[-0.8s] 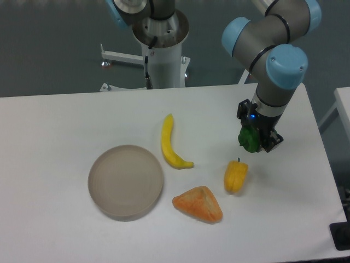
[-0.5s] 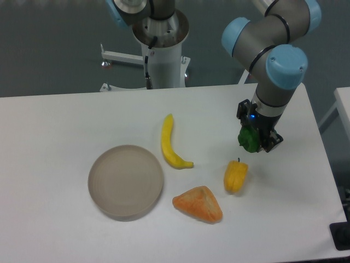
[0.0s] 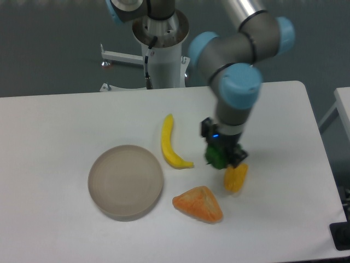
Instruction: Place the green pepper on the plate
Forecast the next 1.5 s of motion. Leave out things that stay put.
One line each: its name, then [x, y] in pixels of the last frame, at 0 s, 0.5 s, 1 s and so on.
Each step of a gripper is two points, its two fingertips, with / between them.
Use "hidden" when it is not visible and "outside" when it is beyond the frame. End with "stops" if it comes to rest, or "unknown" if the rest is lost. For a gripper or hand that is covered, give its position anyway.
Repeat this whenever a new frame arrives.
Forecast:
green pepper: [219, 156] [159, 165] [147, 170] [134, 174]
gripper: [220, 159]/[219, 158] [161, 167]/[159, 165] [128, 184]/[117, 173] [141, 190]/[119, 171]

